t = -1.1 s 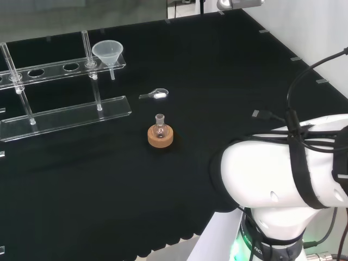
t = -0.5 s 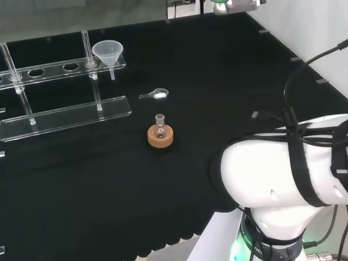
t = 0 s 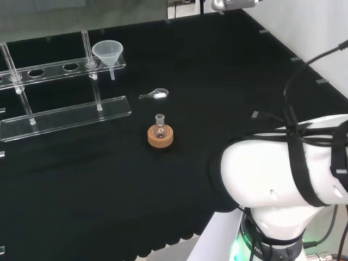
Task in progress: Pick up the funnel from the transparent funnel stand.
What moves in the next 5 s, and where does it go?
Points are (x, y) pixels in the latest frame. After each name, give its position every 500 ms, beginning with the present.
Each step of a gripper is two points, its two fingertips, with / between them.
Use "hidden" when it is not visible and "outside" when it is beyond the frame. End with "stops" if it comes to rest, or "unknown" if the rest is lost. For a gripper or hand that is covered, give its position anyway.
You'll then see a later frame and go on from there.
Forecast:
robot gripper: outside outside outside (120, 7)/(125, 0) (105, 25)/(109, 3) (100, 47)/(101, 14) (99, 57)/(99, 26) (104, 61)/(101, 31) (104, 63)/(100, 33) (103, 65)/(100, 35) (105, 66)/(102, 42)

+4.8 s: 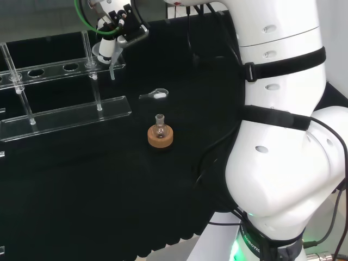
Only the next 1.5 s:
translucent plastic funnel: (108, 54) (108, 55) (106, 38) (104, 28)
robot gripper: (103, 66)/(100, 37) (109, 65)/(105, 50) (107, 51)/(104, 36) (105, 44)/(103, 28)

